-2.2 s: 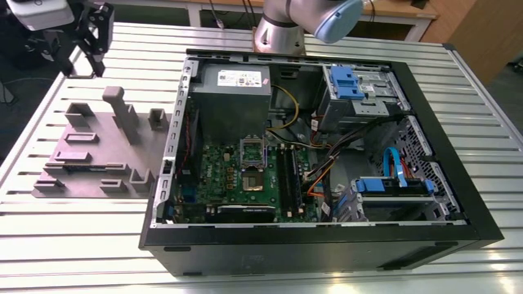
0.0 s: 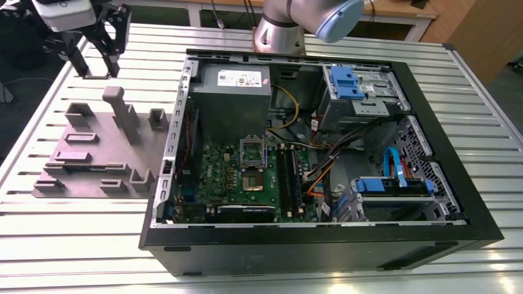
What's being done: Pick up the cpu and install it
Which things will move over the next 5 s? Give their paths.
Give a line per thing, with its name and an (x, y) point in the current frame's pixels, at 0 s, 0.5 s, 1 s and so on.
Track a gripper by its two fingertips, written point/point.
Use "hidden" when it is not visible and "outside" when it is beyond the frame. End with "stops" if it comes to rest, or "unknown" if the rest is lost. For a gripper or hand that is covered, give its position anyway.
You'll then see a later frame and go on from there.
square silver CPU: (98, 72) (103, 72) (107, 72) (111, 72) (114, 73) (120, 73) (126, 73) (133, 73) (141, 73) (149, 73) (157, 73)
gripper: (116, 78)/(89, 78) (120, 78)/(94, 78) (124, 79)/(98, 79) (127, 79)/(101, 79) (131, 79)/(104, 79) (135, 79)/(109, 79) (143, 79)/(116, 79) (149, 79)/(123, 79) (157, 79)/(131, 79) (164, 79)/(138, 79) (173, 79)/(147, 79)

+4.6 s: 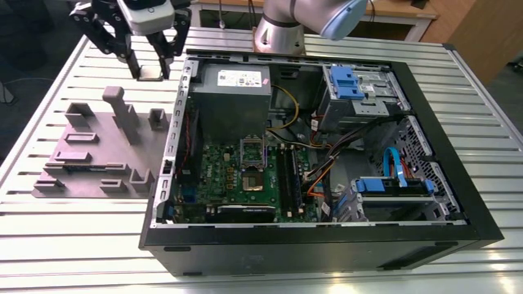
square silver CPU: (151, 73) (158, 73) (165, 74) (172, 76) (179, 78) (186, 80) (194, 82) (202, 86) (211, 90) (218, 93) (225, 95)
gripper: (165, 79)/(140, 79) (174, 79)/(149, 79) (178, 80)/(152, 80) (177, 86)/(151, 86) (181, 87)/(155, 87) (194, 88)/(168, 88) (210, 88)/(184, 88) (223, 89)/(198, 89) (227, 93)/(201, 93) (232, 98)/(206, 98) (238, 100)/(212, 100)

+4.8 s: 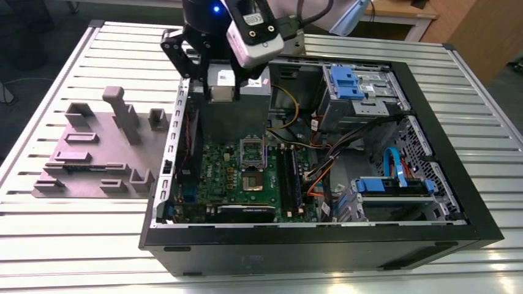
square silver CPU: (222, 95) (228, 96) (235, 97) (250, 98) (260, 99) (266, 100) (266, 101) (266, 101) (266, 101) (266, 101) (266, 106)
gripper: (237, 99)/(211, 99) (239, 102)/(214, 101) (250, 103)/(225, 102) (262, 103)/(237, 103) (275, 104)/(251, 103) (280, 104)/(255, 104) (280, 105)/(256, 104) (280, 105)/(256, 104) (280, 105)/(256, 104) (280, 106)/(256, 105) (279, 110)/(256, 109)

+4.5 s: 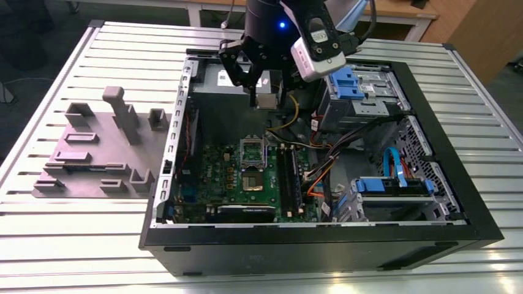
square silver CPU: (266, 101) (266, 106) (265, 110) (264, 115) (264, 118) (263, 123) (263, 123) (263, 123) (263, 123) (262, 126) (261, 130)
gripper: (280, 106)/(256, 105) (279, 110)/(256, 109) (279, 115)/(255, 114) (278, 119)/(255, 118) (277, 123)/(254, 123) (276, 128)/(253, 127) (276, 128)/(253, 127) (276, 128)/(253, 127) (276, 128)/(253, 127) (275, 131)/(253, 130) (274, 135)/(252, 135)

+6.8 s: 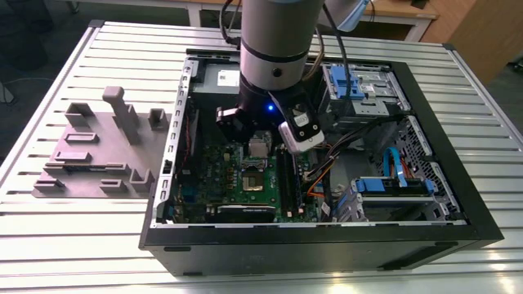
square silver CPU: (258, 150) (258, 154) (257, 158) (257, 163) (257, 167) (256, 170) (255, 172) (254, 175) stops
gripper: (271, 153)/(250, 154) (271, 159)/(250, 159) (271, 162)/(250, 162) (270, 164)/(250, 165) (270, 170)/(249, 170) (269, 173)/(249, 173) (268, 175)/(248, 175) (267, 178)/(248, 178) stops

